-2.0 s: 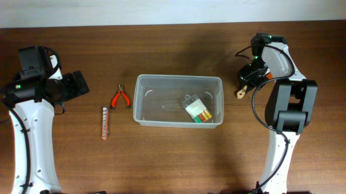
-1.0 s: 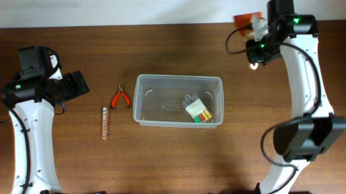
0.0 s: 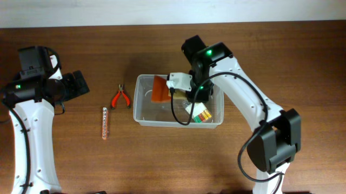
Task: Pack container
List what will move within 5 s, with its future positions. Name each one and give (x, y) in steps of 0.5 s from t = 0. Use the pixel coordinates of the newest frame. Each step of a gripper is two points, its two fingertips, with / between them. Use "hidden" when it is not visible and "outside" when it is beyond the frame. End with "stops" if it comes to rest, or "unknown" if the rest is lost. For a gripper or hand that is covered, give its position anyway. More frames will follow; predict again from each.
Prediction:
orange scraper with wooden handle: (174, 92) (174, 108) (174, 111) stops
orange socket rail: (105, 123) (105, 123) (105, 123) (105, 123) (105, 123) (105, 123) (104, 123) (103, 123) (103, 122) (112, 115) (142, 95)
robot's left gripper: (55, 96)/(83, 85) (55, 98)/(83, 86) (60, 96)/(89, 87) (79, 104)/(107, 103) (92, 121)/(117, 120) (93, 126)/(117, 124) (100, 124)/(109, 124) (103, 124)/(106, 124) (103, 124)/(106, 124) (101, 112)/(105, 112) (124, 63)/(127, 64)
robot's right gripper: (190, 100)/(191, 98) (191, 112)/(192, 103) (187, 106)/(191, 84) (228, 46)/(253, 34) (243, 43)/(269, 35) stops

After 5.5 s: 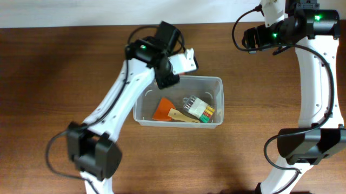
orange socket rail: (170, 76) (170, 95) stops
red-handled pliers: hidden (121, 97) (121, 97) (121, 97) (121, 97) (121, 97) (121, 97) (121, 97) (121, 97) (120, 97) (118, 85)
robot's left gripper: (172, 74)/(173, 77) (171, 92)/(173, 98) (168, 74)/(177, 95) (90, 60)/(117, 61) (102, 90)/(125, 93) (106, 100)/(128, 105) (99, 101)/(122, 103) (103, 98)/(122, 100) (107, 102)/(120, 104) (113, 104)/(114, 104) (112, 100)/(113, 100)
robot's right gripper: (243, 43)/(269, 35) (244, 43)/(270, 35) (248, 42)/(274, 35) (252, 42)/(279, 35) stops

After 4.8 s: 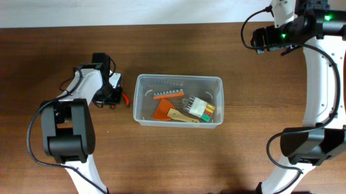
red-handled pliers: (120, 97) (114, 68) (170, 78) (172, 102) stops
robot's left gripper: (113, 104)/(114, 104) (107, 73)/(109, 73) (163, 76)/(164, 78) (164, 100)/(165, 102) (161, 88)/(172, 107) (132, 26)/(155, 41) (96, 34)/(124, 43) (67, 70)/(99, 73) (63, 104)/(97, 102) (60, 115)/(95, 112) (66, 124)/(99, 122)
robot's right gripper: (252, 43)/(279, 37) (252, 43)/(279, 37) (252, 43)/(279, 36) (252, 44)/(279, 37) (252, 43)/(279, 37) (258, 3)/outside (287, 20)/(320, 15) (269, 66)/(301, 59) (252, 101)/(284, 93) (252, 116)/(284, 109) (253, 116)/(284, 109)

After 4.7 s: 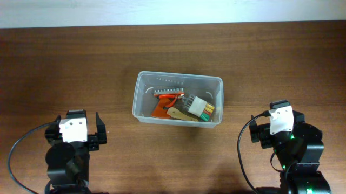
robot's left gripper: (61, 117)/(96, 114) (69, 132)/(101, 131) (72, 140)/(103, 139) (72, 140)/(103, 140) (72, 140)/(103, 140) (72, 140)/(103, 140) (72, 141)/(104, 140) (70, 135)/(103, 133) (75, 119)/(108, 117) (82, 126)/(109, 120) (87, 125)/(114, 121)
robot's right gripper: (253, 116)/(284, 109) (252, 117)/(284, 110) (255, 122)/(288, 120) (249, 116)/(279, 116) (247, 118)/(276, 118) stops

